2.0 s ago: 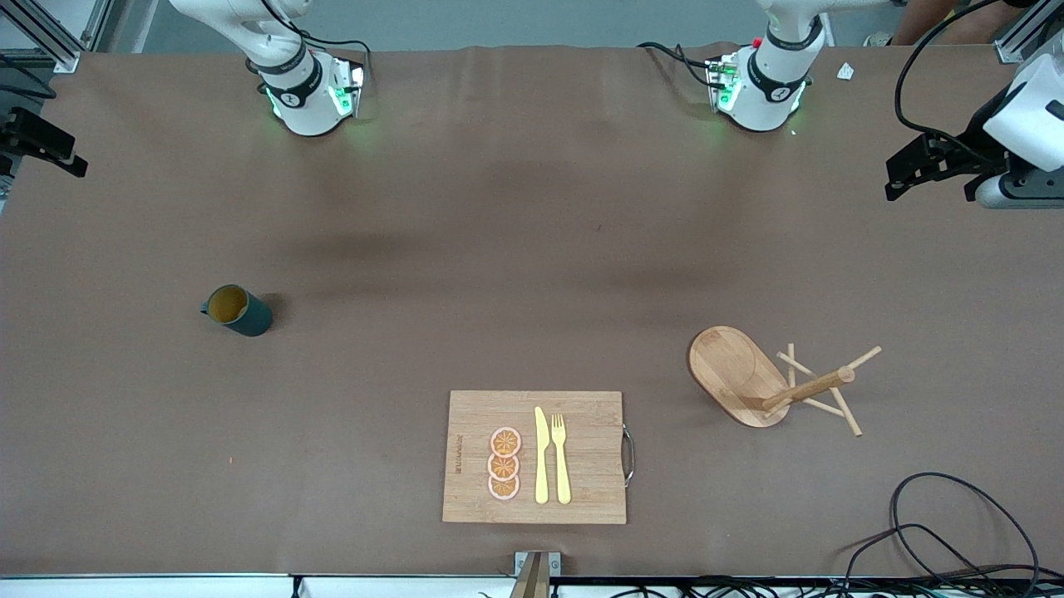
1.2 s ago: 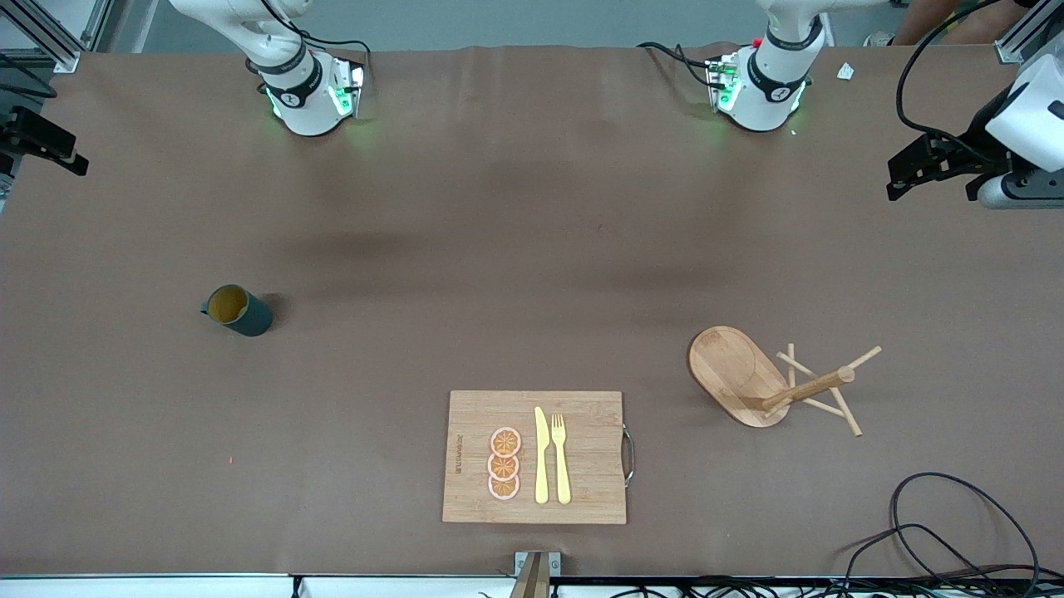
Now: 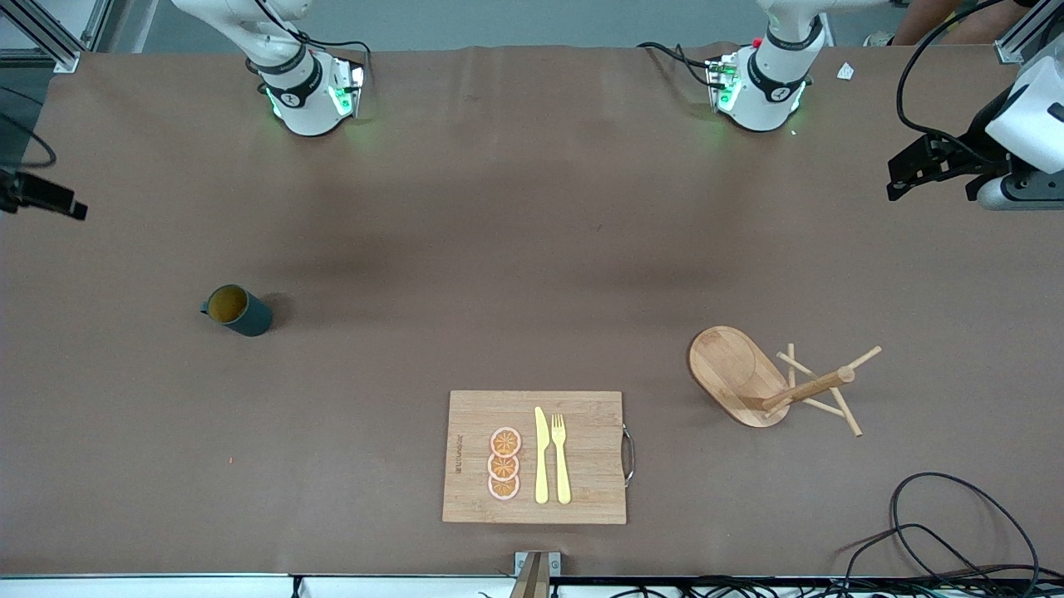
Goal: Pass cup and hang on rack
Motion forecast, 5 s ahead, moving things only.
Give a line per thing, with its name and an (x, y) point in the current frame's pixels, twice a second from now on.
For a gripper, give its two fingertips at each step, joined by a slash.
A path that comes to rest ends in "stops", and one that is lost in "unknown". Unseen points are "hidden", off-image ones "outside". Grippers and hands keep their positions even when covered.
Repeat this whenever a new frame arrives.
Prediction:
dark teal cup: (238, 311) (238, 311) (238, 311) (240, 310) (249, 308) (303, 296) (435, 271) (509, 272) (533, 281) (545, 286) (545, 286)
robot's left gripper: (893, 194)/(965, 194) (891, 194)/(964, 194) (890, 194)/(962, 194) (889, 195)/(962, 195) (885, 200)/(956, 201) (875, 207)/(946, 208) (870, 206)/(941, 208) (871, 212)/(940, 213) (837, 246)/(902, 249) (778, 262)/(840, 256) (709, 269)/(767, 256)
robot's right gripper: (21, 210)/(84, 217) (78, 284)/(133, 271) (151, 308)/(198, 289) (188, 320)/(223, 303) (222, 318)/(230, 314) (273, 303)/(275, 302) (411, 270)/(413, 269) (490, 269)/(492, 269) (519, 280)/(521, 280) (528, 283)/(530, 283) (516, 283)/(544, 282)

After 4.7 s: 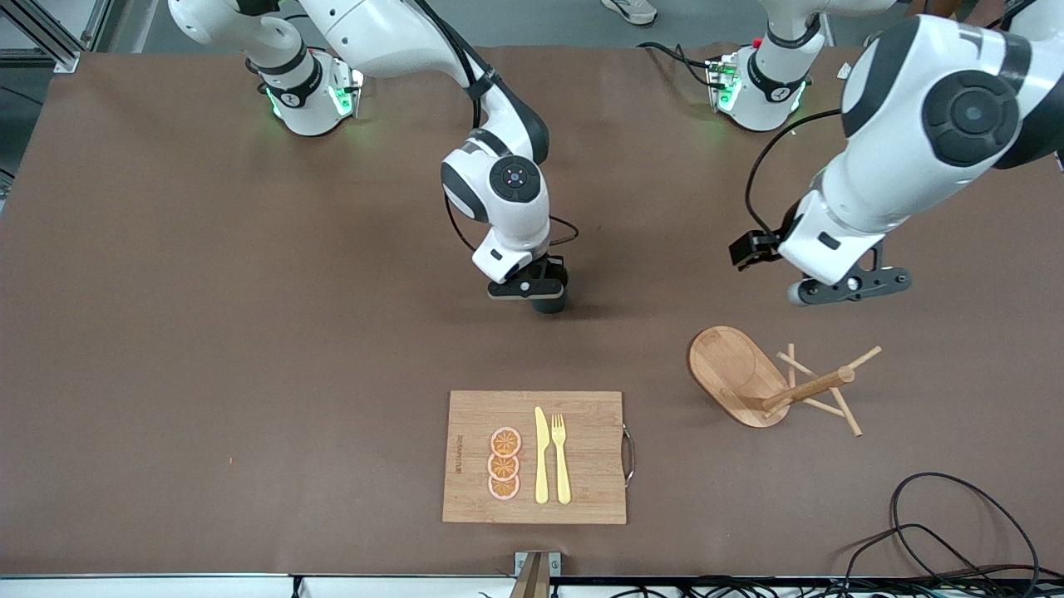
robot's left gripper: (741, 265)/(801, 256) (670, 268)/(724, 249) (606, 267)/(652, 239) (548, 272)/(585, 238) (515, 273)/(546, 241) (506, 275)/(535, 246) (509, 281)/(535, 256) (515, 284)/(534, 265) (519, 284)/(533, 269) (522, 280)/(528, 274) (519, 292)/(526, 284)
robot's right gripper: (525, 285)/(535, 284) (502, 275)/(545, 274) (385, 282)/(439, 280) (211, 278)/(271, 278) (126, 260)/(187, 263) (61, 257)/(124, 259) (49, 251)/(114, 253) (59, 237)/(123, 240) (65, 241)/(130, 242) (45, 225)/(111, 230) (23, 189)/(92, 195)

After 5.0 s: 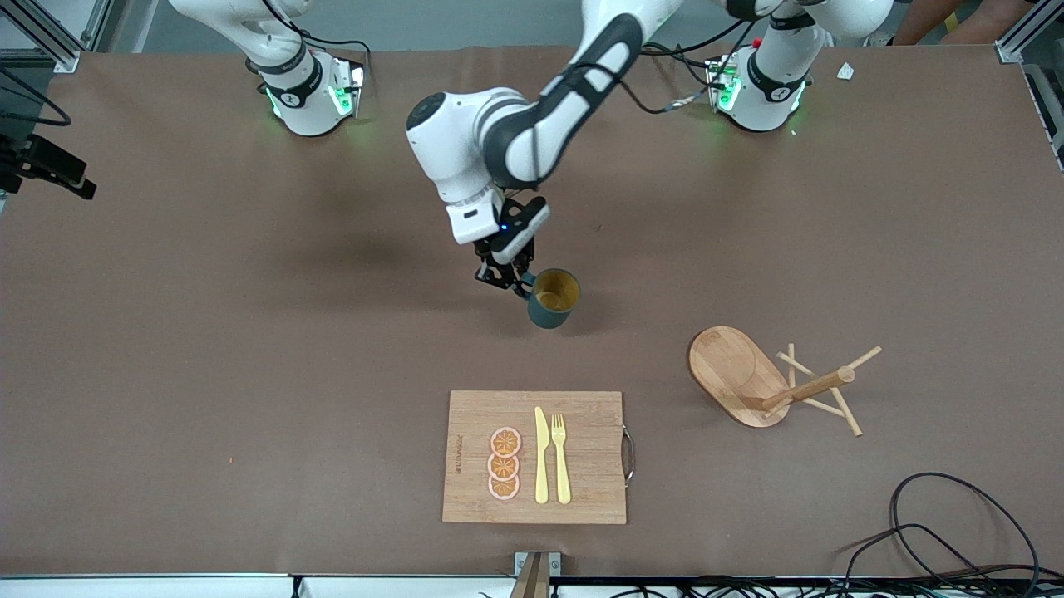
dark teal cup: (552, 297) (598, 320) (645, 354) (677, 350) (708, 345) (736, 342) (749, 351) (762, 360) (768, 363) (773, 366) (778, 369)
robot's left gripper: (520, 292)/(527, 285) (561, 307)/(568, 297) (619, 341)/(625, 330) (679, 355)/(683, 344) (735, 337)/(739, 326) (740, 331)/(744, 321) (759, 341)/(761, 330) (777, 357)/(778, 345) (788, 364)/(788, 352) (794, 366)/(793, 354) (796, 368)/(796, 356)
robot's right gripper: (22, 188)/(91, 194) (1, 164)/(70, 173) (4, 153)/(74, 161) stops

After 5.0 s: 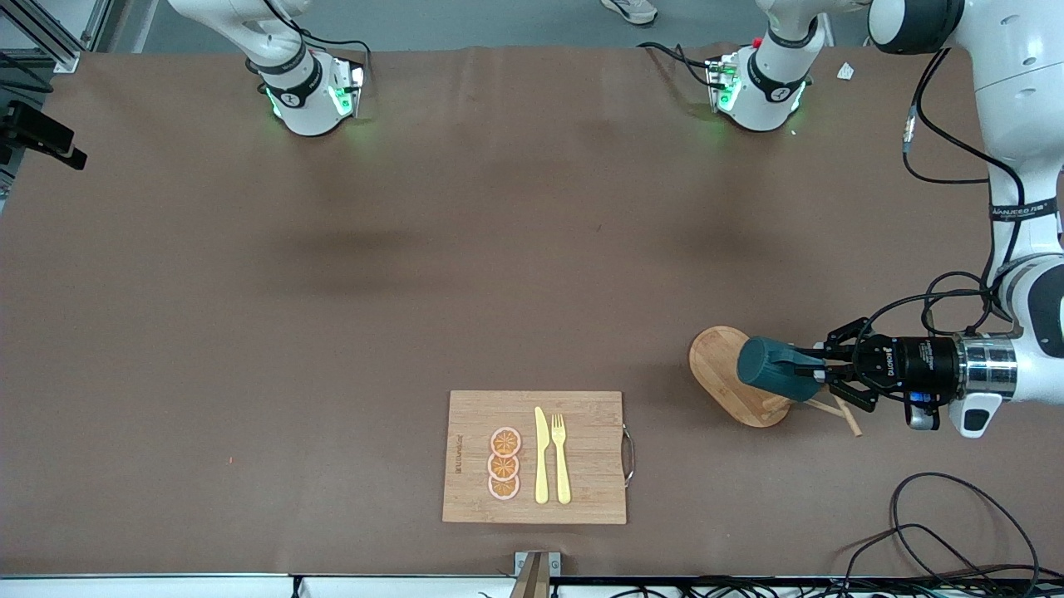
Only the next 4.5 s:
robot's left gripper: (796, 368)/(796, 356) (801, 377)/(800, 350) (821, 394)/(816, 337) (850, 363)/(846, 306) (831, 307)/(850, 260) (808, 270)/(853, 235) (845, 252)/(909, 236) (903, 226)/(976, 222) (885, 196)/(958, 194) (867, 180)/(938, 176)

